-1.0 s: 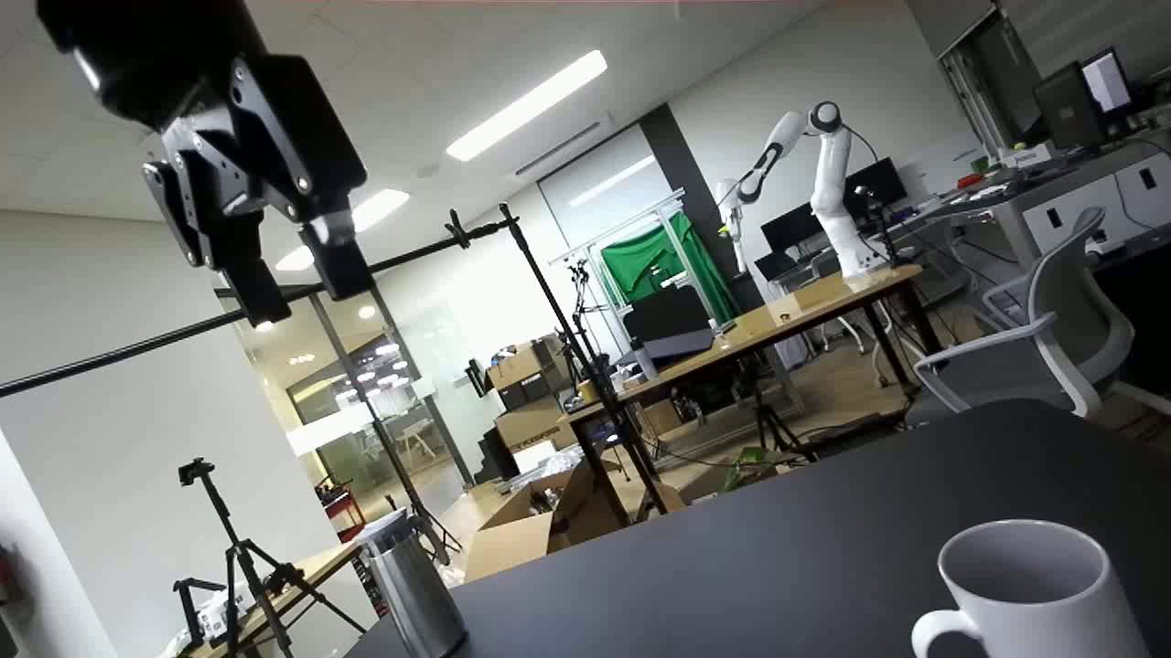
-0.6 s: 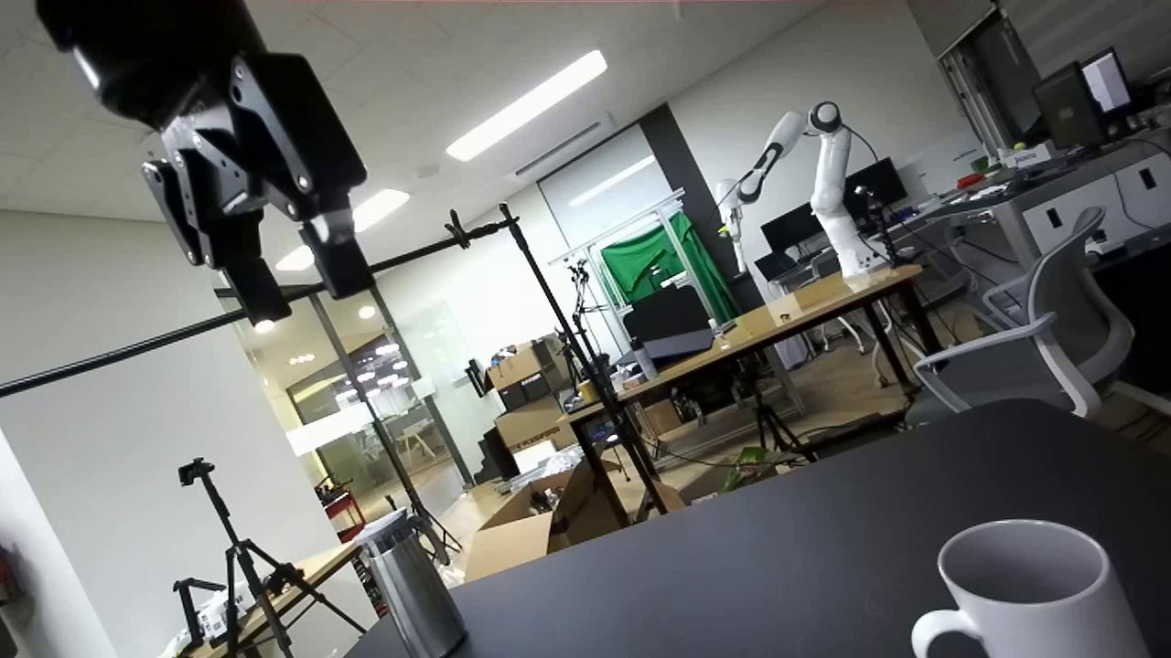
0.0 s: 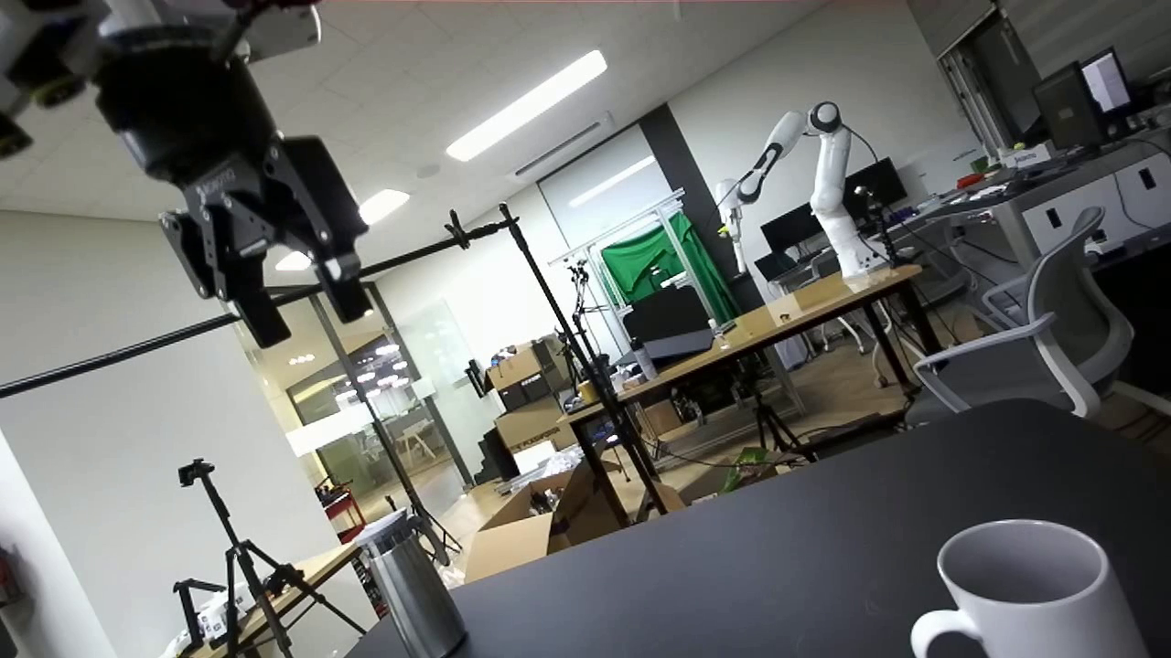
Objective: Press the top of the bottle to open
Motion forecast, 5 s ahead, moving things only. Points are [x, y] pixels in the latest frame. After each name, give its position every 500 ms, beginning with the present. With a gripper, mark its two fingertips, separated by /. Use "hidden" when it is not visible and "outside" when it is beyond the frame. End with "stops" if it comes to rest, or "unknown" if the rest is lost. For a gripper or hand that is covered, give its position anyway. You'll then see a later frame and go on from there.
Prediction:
gripper: [358, 319]/[281, 344] [348, 384]/[316, 396] [341, 416]/[340, 416] [338, 421]/[337, 421] [338, 425]/[337, 425] [320, 444]/[319, 444] [325, 450]/[325, 451] [332, 449]/[331, 449] [363, 460]/[363, 461] [362, 499]/[361, 499] [364, 515]/[363, 515]

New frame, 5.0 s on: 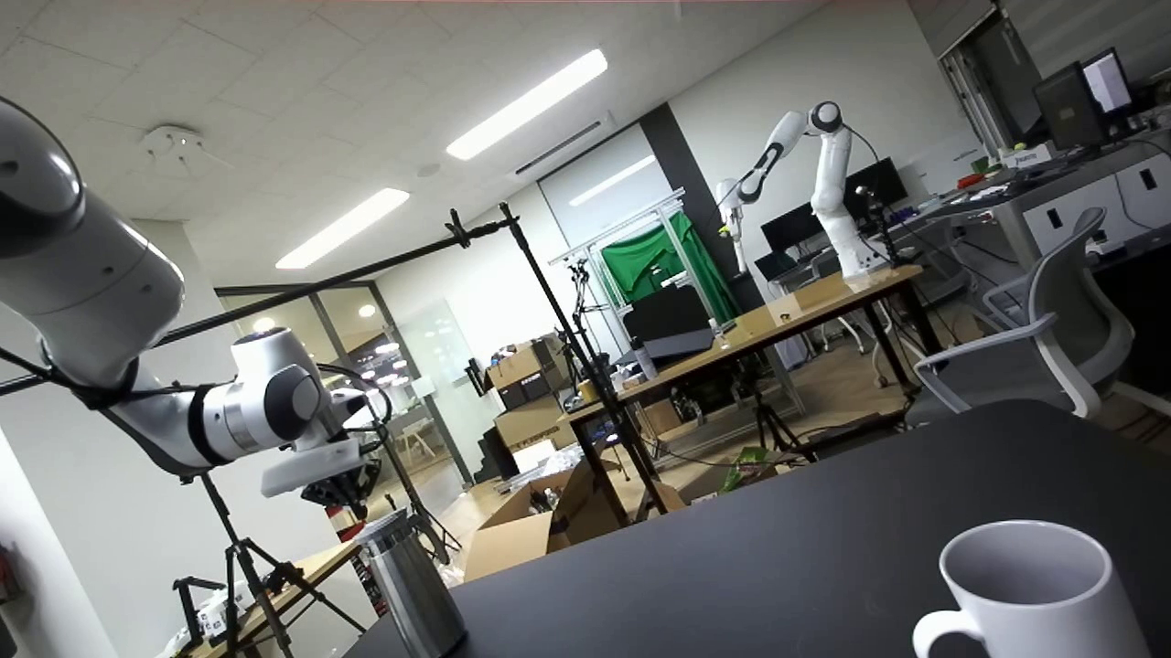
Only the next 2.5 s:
gripper: [364, 515]/[363, 515] [367, 521]/[367, 521] [368, 524]/[368, 524] [368, 521]/[368, 521] [355, 491]/[344, 495] [355, 473]/[316, 485]

